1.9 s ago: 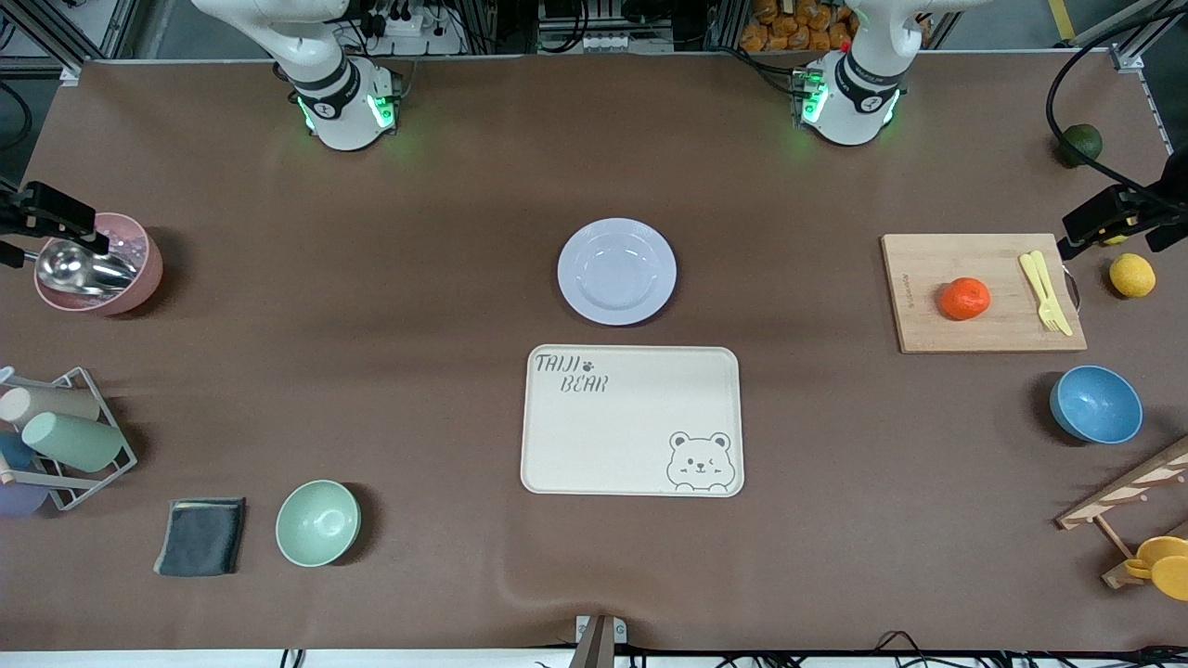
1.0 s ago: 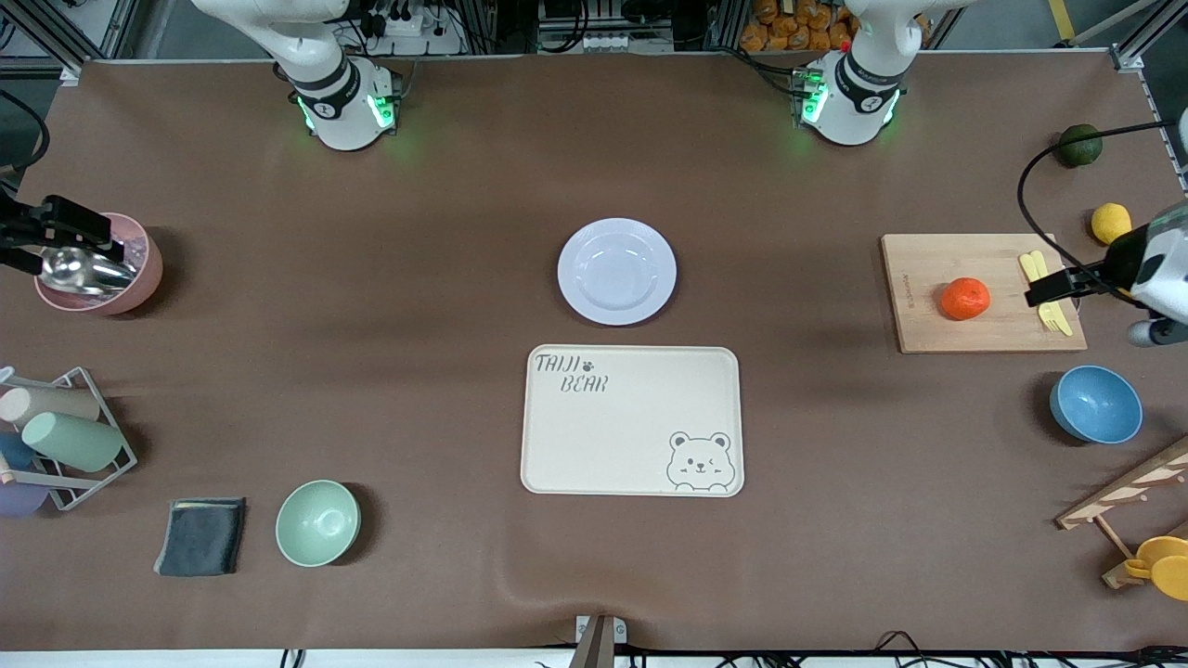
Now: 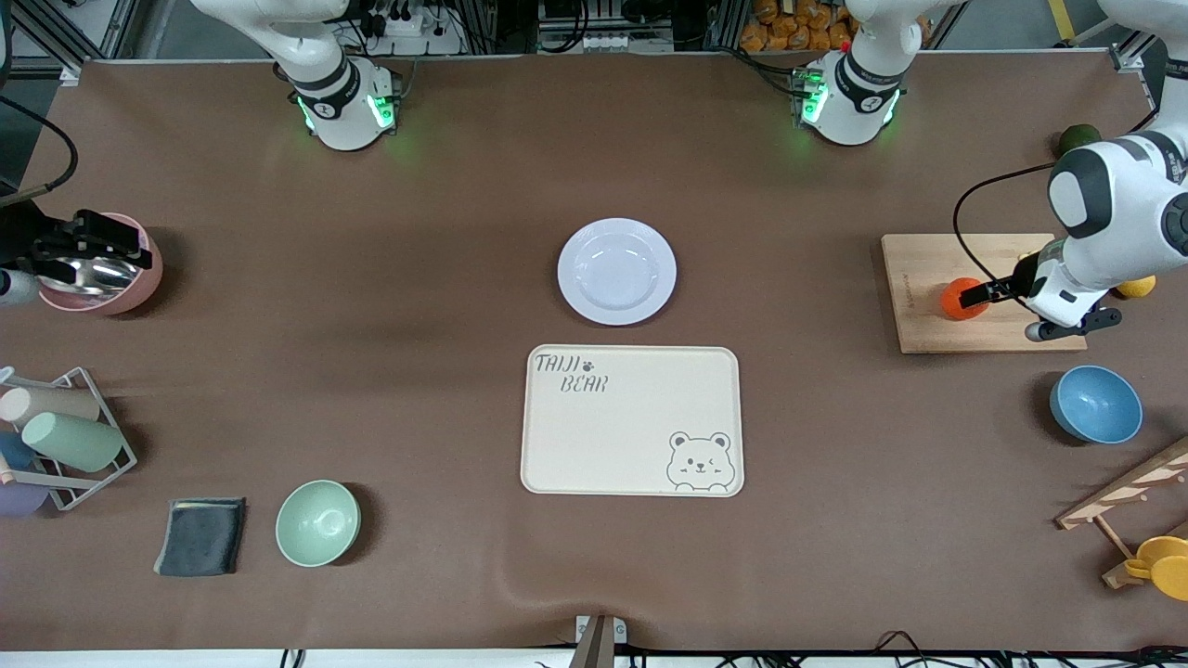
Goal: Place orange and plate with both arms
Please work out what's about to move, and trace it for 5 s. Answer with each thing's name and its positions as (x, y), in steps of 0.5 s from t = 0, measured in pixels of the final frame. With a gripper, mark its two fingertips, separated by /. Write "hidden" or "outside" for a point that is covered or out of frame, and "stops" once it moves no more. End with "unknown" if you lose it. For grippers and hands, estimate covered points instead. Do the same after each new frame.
orange: (963, 299) (963, 299) (963, 299) (962, 304) (896, 307) (751, 285) (691, 280) (654, 280) (618, 280) stops
robot's left gripper: (965, 303)/(1011, 292) (954, 306)/(998, 295) (945, 307)/(986, 297) (948, 312)/(980, 305) (885, 320)/(922, 310) (743, 300)/(776, 282) (627, 267)/(656, 246) (612, 273)/(637, 252) (606, 285)/(630, 262) (594, 312)/(628, 280) (675, 342)/(716, 305)
robot's right gripper: (78, 275)/(148, 262) (106, 279)/(172, 265) (151, 280)/(207, 265) (226, 287)/(262, 277) (291, 283)/(316, 276) (357, 286)/(378, 282) (422, 287)/(442, 281) (448, 288)/(467, 280) (458, 290)/(477, 281) (491, 290)/(510, 279) (530, 287)/(549, 277)

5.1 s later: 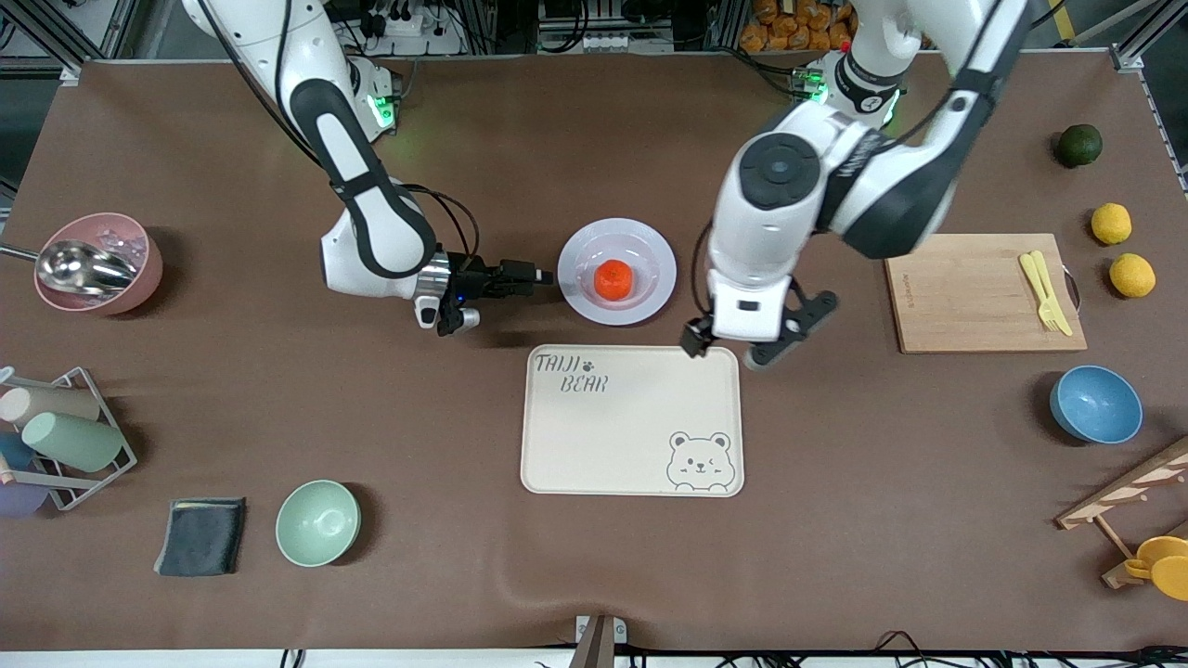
orange: (613, 280) (613, 280) (613, 280) (613, 280) (623, 281) (634, 284) (648, 292) (633, 342) (622, 388) (625, 400) (628, 411)
pale lavender plate: (616, 271) (616, 271) (616, 271) (616, 271) (624, 271) (633, 274) (646, 280) (631, 327) (622, 375) (625, 388) (628, 400)
robot's left gripper: (703, 349)/(750, 313) (851, 360)/(916, 337) (956, 347)/(1030, 331) (985, 331)/(1060, 314) (1014, 306)/(1088, 292) (1015, 289)/(1089, 277) (1014, 287)/(1089, 275) (1011, 281)/(1086, 269) stops
robot's right gripper: (534, 289)/(553, 278) (544, 290)/(561, 280) (559, 282)/(573, 274) (564, 281)/(576, 275) (574, 277)/(576, 276) (586, 276)/(587, 275) (597, 280)/(598, 279) (578, 321)/(579, 321) (571, 367)/(572, 366) (580, 393)/(581, 393) (577, 398)/(582, 398)

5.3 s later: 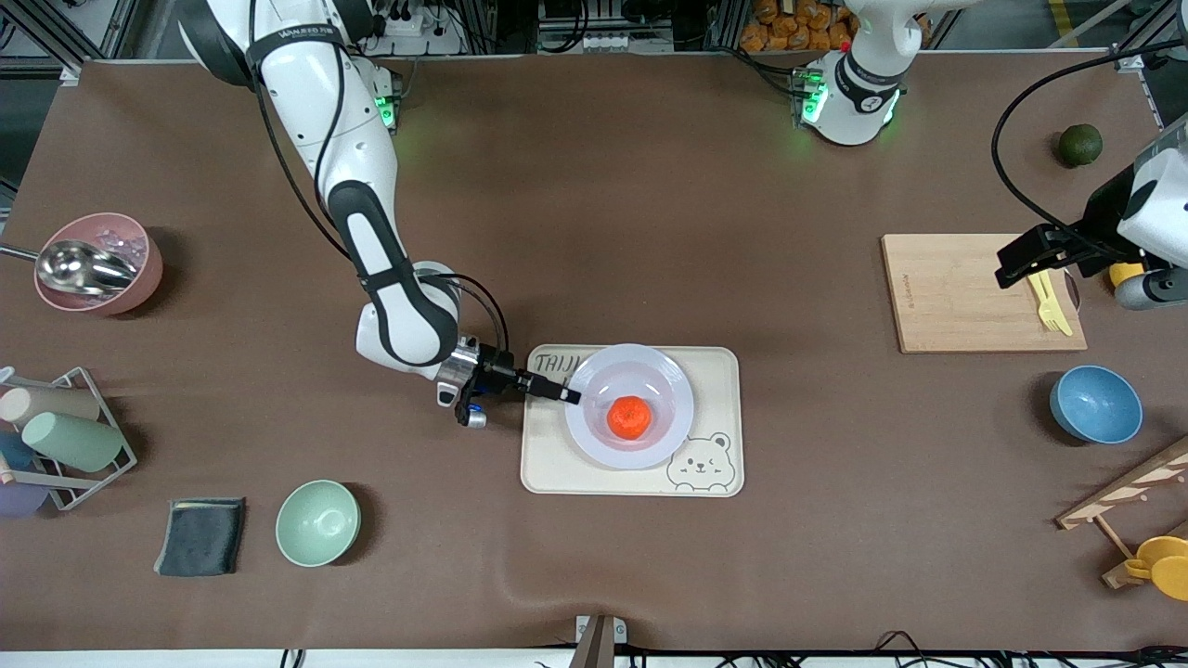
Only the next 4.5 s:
robot's right gripper: (570, 395)/(580, 399) (558, 397)/(572, 404) (521, 397)/(542, 404) (426, 395)/(452, 403) (319, 398)/(358, 403) (185, 381)/(230, 379) (86, 344)/(145, 333) (51, 296)/(121, 279) (31, 255)/(103, 238) (40, 253)/(115, 239)

